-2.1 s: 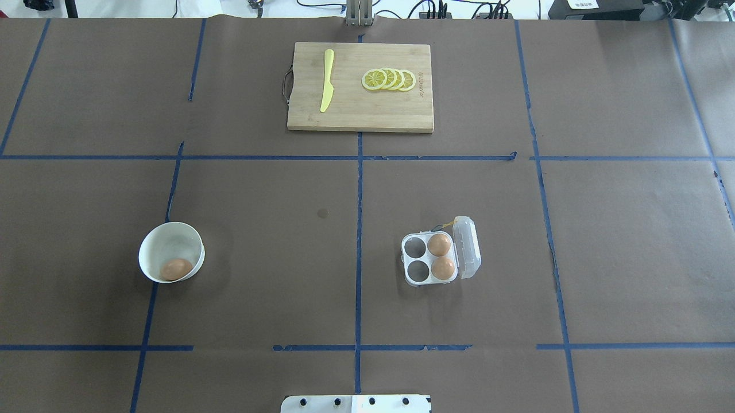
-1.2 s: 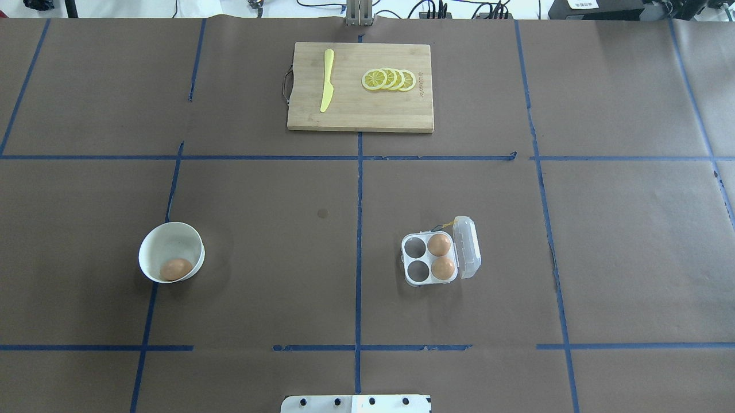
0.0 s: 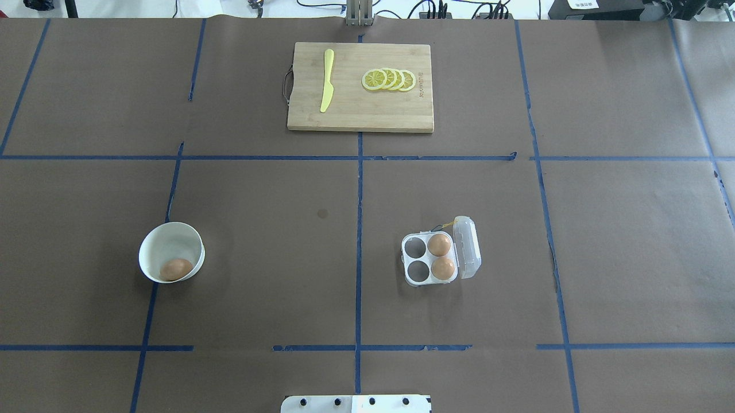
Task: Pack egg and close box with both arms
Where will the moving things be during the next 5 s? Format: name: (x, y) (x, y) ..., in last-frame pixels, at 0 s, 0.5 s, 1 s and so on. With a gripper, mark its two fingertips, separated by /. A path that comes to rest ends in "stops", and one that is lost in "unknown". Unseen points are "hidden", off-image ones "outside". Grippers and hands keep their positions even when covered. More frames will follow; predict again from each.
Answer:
robot's left gripper: outside/(10, 157) (86, 176)/(100, 204) (152, 209)/(160, 241) (168, 228)/(171, 259) (173, 248)/(175, 278) (170, 242)/(172, 272) (164, 237)/(166, 267) (169, 242)/(171, 270) stops

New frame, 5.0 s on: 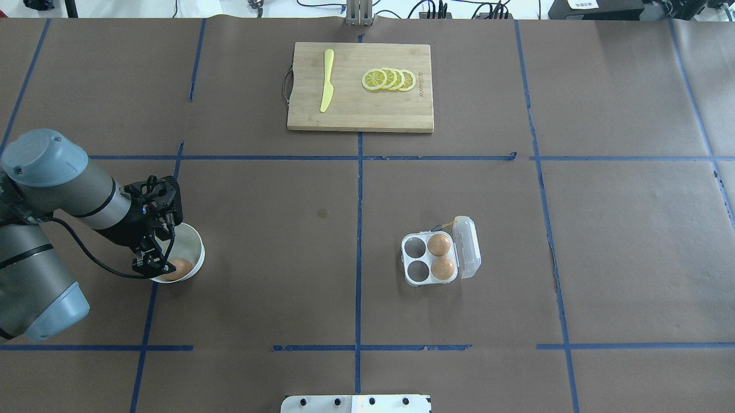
brown egg: (175, 268) (175, 268) (175, 268) (175, 267) (175, 263) (174, 254) (173, 245) (199, 198) (280, 195) (379, 227) (408, 246)
robot's left gripper: (170, 241)/(173, 271) (173, 245)/(175, 275) (173, 247)/(175, 278) (173, 249)/(175, 279) (174, 253)/(176, 280) (174, 261)/(175, 280) (172, 252)/(174, 271) (193, 193)/(202, 211) (275, 193)/(291, 206) (367, 228)/(386, 236) (407, 245)/(428, 250)

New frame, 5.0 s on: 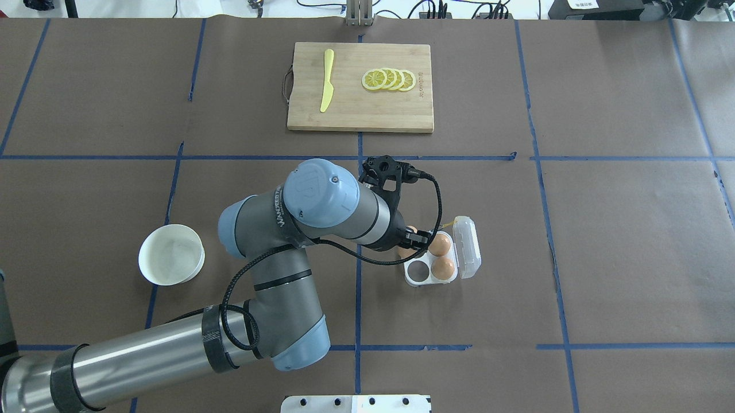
brown egg: (408, 245) (418, 259) (418, 265) stops
robot's left gripper: (407, 244)/(428, 250) (411, 253)/(432, 258) (411, 251)/(434, 258) (402, 245)/(444, 256) (396, 228)/(439, 239) (326, 186)/(365, 198) (237, 134)/(272, 150) (181, 115)/(213, 135) (176, 114)/(208, 134) (171, 112)/(202, 133) (127, 98)/(156, 123)
robot's right gripper: outside outside outside outside outside (678, 166)/(714, 168) (544, 178)/(580, 185) (403, 199)/(442, 211) (356, 197)/(401, 211) (370, 201)/(414, 215) (420, 222)/(463, 235)

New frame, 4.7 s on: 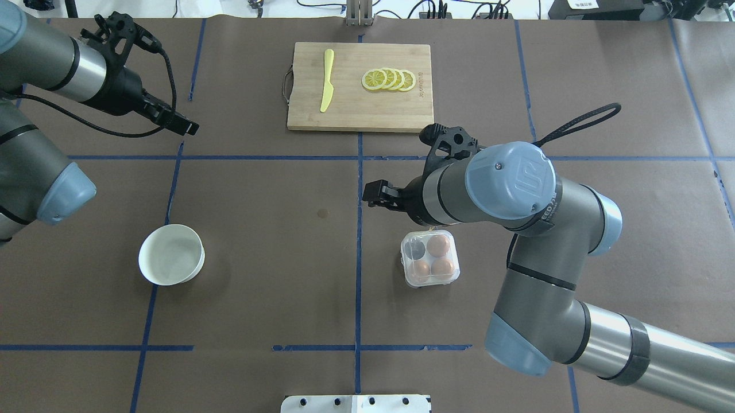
robot's left gripper: (157, 107)/(188, 129) (100, 92)/(129, 120) (49, 90)/(75, 123) outside outside outside outside outside outside outside outside
robot's right gripper: (385, 210)/(430, 224) (451, 219)/(495, 232) (563, 196)/(607, 200) (710, 161)/outside outside outside outside outside outside outside outside

